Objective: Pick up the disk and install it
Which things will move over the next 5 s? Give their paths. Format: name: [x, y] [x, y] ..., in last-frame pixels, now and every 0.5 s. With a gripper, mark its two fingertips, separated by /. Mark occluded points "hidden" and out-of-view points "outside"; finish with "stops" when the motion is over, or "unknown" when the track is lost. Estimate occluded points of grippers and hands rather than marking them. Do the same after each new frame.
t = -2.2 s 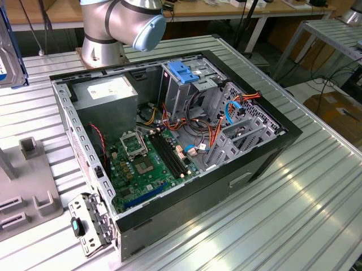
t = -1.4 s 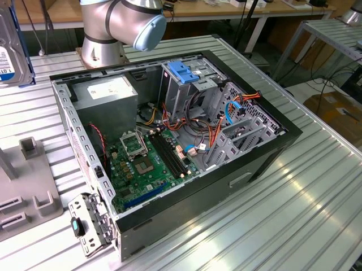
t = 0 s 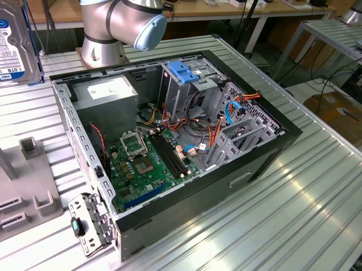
hard disk in blue caddy: [2, 46] [5, 45] [9, 44] [13, 44] [18, 43] [23, 42] [27, 42] [32, 41] [36, 41] [40, 40] [45, 40]
gripper: outside outside outside outside/[0, 20] [3, 11]/[6, 20] [9, 11]/[12, 19] [15, 11]/[18, 19] [21, 10]/[24, 19] [26, 10]/[29, 18] [32, 10]/[36, 18] [38, 9]/[42, 17]

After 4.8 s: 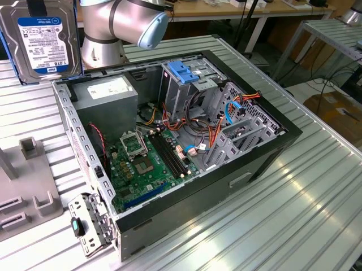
hard disk in blue caddy: [43, 40] [47, 40] [51, 39] [57, 39] [62, 38] [68, 38] [73, 37] [79, 37] [84, 36] [90, 36] [95, 35]
gripper: [36, 9]/[40, 17] [40, 9]/[44, 17] [45, 9]/[49, 17] [51, 9]/[55, 16] [58, 8]/[62, 16] [65, 8]/[69, 15] [73, 7]/[77, 15] [77, 7]/[82, 15] [81, 7]/[86, 14] [85, 7]/[90, 14] [90, 7]/[95, 14]

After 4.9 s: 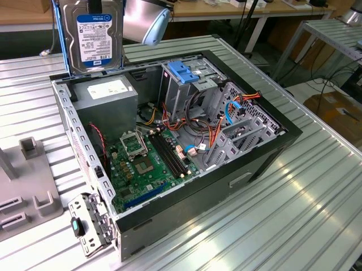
hard disk in blue caddy: [94, 35] [99, 35] [103, 34] [105, 34] [107, 34] [108, 34] [110, 33] [111, 33] [114, 33] [120, 32] [126, 32]
gripper: [89, 7]/[94, 14] [96, 6]/[101, 13] [100, 6]/[105, 13] [104, 6]/[109, 13] [105, 6]/[110, 13] [105, 6]/[111, 13] [107, 6]/[112, 13] [109, 6]/[114, 12] [113, 5]/[118, 12] [117, 5]/[122, 12] [124, 5]/[130, 11]

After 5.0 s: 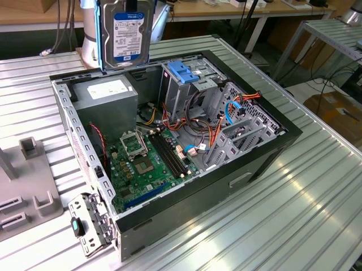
hard disk in blue caddy: [126, 32] [133, 31] [138, 30] [142, 30] [145, 30] [149, 29] [152, 29] [155, 29] [158, 28] [162, 28] [167, 28]
gripper: [124, 5]/[130, 11] [133, 4]/[139, 11] [138, 4]/[144, 11] [143, 4]/[149, 10] [147, 4]/[153, 10] [152, 4]/[158, 10] [157, 3]/[163, 9] [158, 3]/[164, 9] [159, 3]/[165, 9] [163, 3]/[169, 9] [169, 3]/[175, 9]

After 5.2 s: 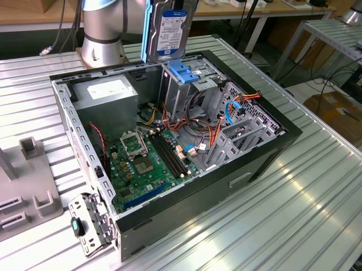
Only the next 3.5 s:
hard disk in blue caddy: [169, 28] [174, 27] [178, 26] [182, 26] [186, 26] [189, 26] [192, 26] [195, 25]
gripper: [171, 3]/[177, 9] [177, 3]/[183, 8] [182, 3]/[188, 8] [186, 2]/[192, 8] [189, 2]/[195, 8] [192, 2]/[199, 8] [196, 2]/[203, 8] [199, 2]/[206, 8]

